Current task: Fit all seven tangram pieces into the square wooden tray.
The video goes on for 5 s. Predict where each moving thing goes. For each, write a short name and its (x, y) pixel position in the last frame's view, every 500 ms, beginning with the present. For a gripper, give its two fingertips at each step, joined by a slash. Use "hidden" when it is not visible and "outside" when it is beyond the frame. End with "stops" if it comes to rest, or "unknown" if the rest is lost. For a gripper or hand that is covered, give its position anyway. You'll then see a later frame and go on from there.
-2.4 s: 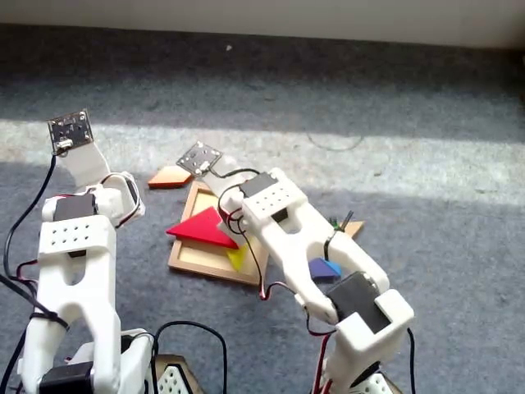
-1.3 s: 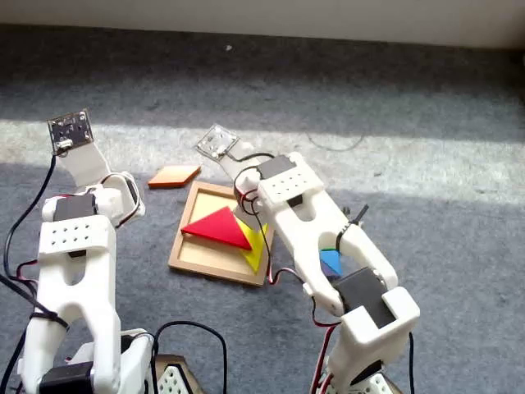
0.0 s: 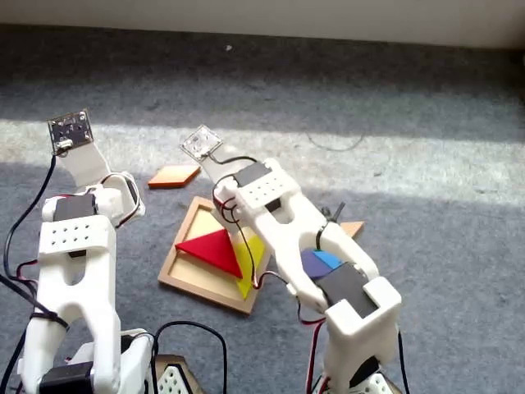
red large triangle: (214, 250) (214, 250) (209, 285) (204, 312) (204, 312) (204, 312) (204, 312) (207, 305) (210, 296) (212, 291) (212, 291)
left gripper: (115, 218)/(139, 209) (115, 218)/(139, 209) (114, 218)/(139, 209) (111, 218)/(136, 208) (97, 219)/(121, 207) (84, 220)/(107, 207) stops
right gripper: (230, 232)/(245, 222) (221, 234)/(237, 223) (221, 241)/(236, 230) (217, 253)/(233, 240) (205, 283)/(226, 264) (198, 299)/(224, 279) (197, 307)/(223, 291) (198, 299)/(224, 283) (199, 286)/(225, 271) (199, 280)/(226, 265) (200, 285)/(227, 268)

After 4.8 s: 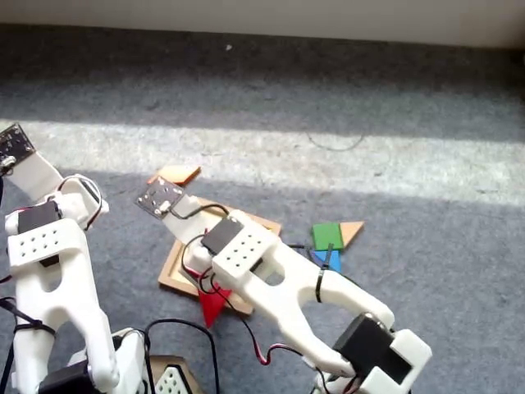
red large triangle: (212, 291) (212, 291) (212, 288) (208, 283) (210, 288) (208, 291) (210, 289) (215, 281) stops
left gripper: (83, 219)/(106, 205) (83, 219)/(106, 205) (83, 219)/(106, 205) (83, 219)/(106, 205) (83, 219)/(106, 205) (83, 219)/(106, 205) (83, 219)/(106, 205) (83, 219)/(106, 205) (83, 219)/(106, 205) (83, 219)/(106, 205) (91, 228)/(119, 214)
right gripper: (199, 282)/(226, 267) (201, 289)/(227, 271) (201, 288)/(226, 269) (194, 273)/(218, 256) (194, 291)/(217, 269) (198, 317)/(216, 287) (201, 315)/(218, 284) (208, 306)/(223, 275) (208, 302)/(223, 271) (214, 306)/(229, 275) (244, 290)/(264, 266)

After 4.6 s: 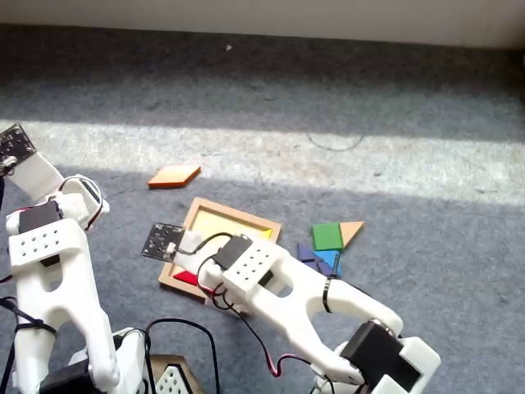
green square: (327, 236) (327, 236) (327, 236) (327, 236) hidden (324, 237) (317, 240) (314, 244) (314, 247) (296, 245) (247, 233)
purple medium triangle: (312, 266) (312, 266) (312, 266) (312, 266) (312, 266) (311, 266) (310, 268) (307, 270) (306, 273) stops
left gripper: (83, 219)/(106, 205) (93, 230)/(123, 217) (102, 240)/(140, 228) (109, 246)/(151, 234) stops
right gripper: (216, 306)/(230, 276) (251, 286)/(273, 263) (286, 266)/(316, 251) (308, 252)/(343, 243) (310, 246)/(345, 239) (307, 240)/(341, 233) (301, 241)/(334, 233) (297, 246)/(330, 237) (298, 250)/(329, 241) (282, 251)/(310, 240) (237, 246)/(263, 231)

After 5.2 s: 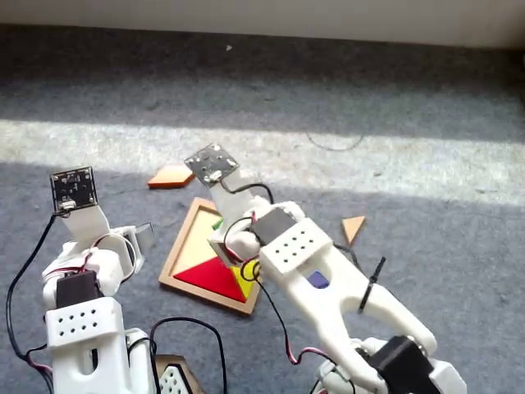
blue small triangle: hidden (330, 271) (330, 271) hidden hidden hidden (330, 271) (331, 269) (330, 264) hidden (365, 266)
right gripper: (219, 245)/(244, 227) (209, 249)/(235, 231) (211, 250)/(238, 234) (210, 260)/(238, 240) (240, 250)/(270, 233) (284, 247)/(316, 236) (314, 257)/(347, 250) (310, 263)/(342, 256) (309, 263)/(339, 254) (312, 255)/(339, 247) (328, 239)/(359, 233)

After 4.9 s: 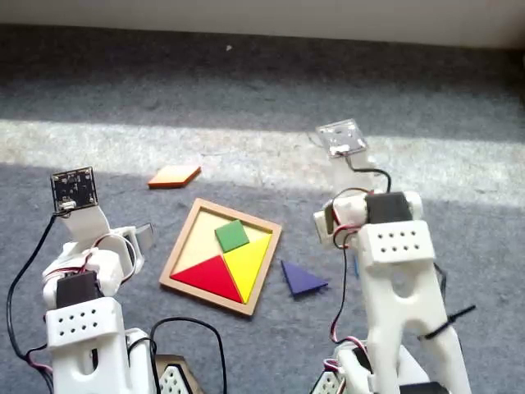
blue small triangle: (365, 266) (365, 266) hidden (365, 263) (364, 265) (367, 253) hidden (270, 236) hidden hidden hidden
right gripper: (324, 236)/(355, 228) (342, 255)/(375, 254) (344, 264)/(378, 265) (346, 255)/(380, 257) (349, 255)/(377, 258) (353, 245)/(380, 248) (292, 247)/(315, 238) (262, 243)/(283, 230) (256, 241)/(276, 227) (249, 247)/(269, 231) (249, 248)/(272, 230)

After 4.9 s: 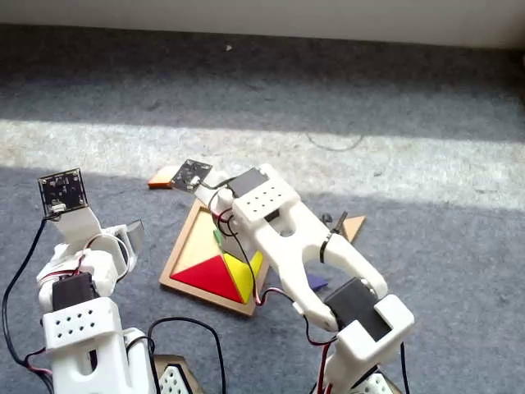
right gripper: (241, 254)/(262, 235) (282, 227)/(309, 213) (312, 210)/(343, 201) (299, 236)/(329, 223) (286, 261)/(316, 245) (279, 284)/(309, 265) (281, 301)/(311, 282) (283, 295)/(308, 276) (281, 282)/(305, 263) (239, 262)/(263, 244) (214, 250)/(238, 232)

